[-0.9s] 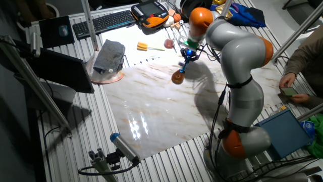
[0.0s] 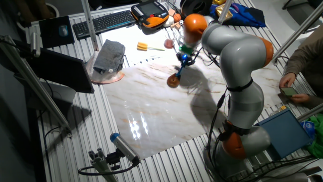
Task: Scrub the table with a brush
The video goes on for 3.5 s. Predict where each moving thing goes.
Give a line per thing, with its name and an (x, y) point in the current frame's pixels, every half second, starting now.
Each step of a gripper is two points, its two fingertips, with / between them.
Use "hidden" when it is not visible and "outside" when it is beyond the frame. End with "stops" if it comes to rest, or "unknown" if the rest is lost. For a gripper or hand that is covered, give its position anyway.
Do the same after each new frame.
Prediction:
blue-handled scrub brush: (176, 76) (180, 75) (178, 77) (178, 78) (184, 77) (187, 78) stops
gripper: (181, 65)/(183, 66) (186, 62)/(188, 63) (182, 66)/(184, 67) (182, 66)/(184, 67) (186, 64)/(188, 65) stops

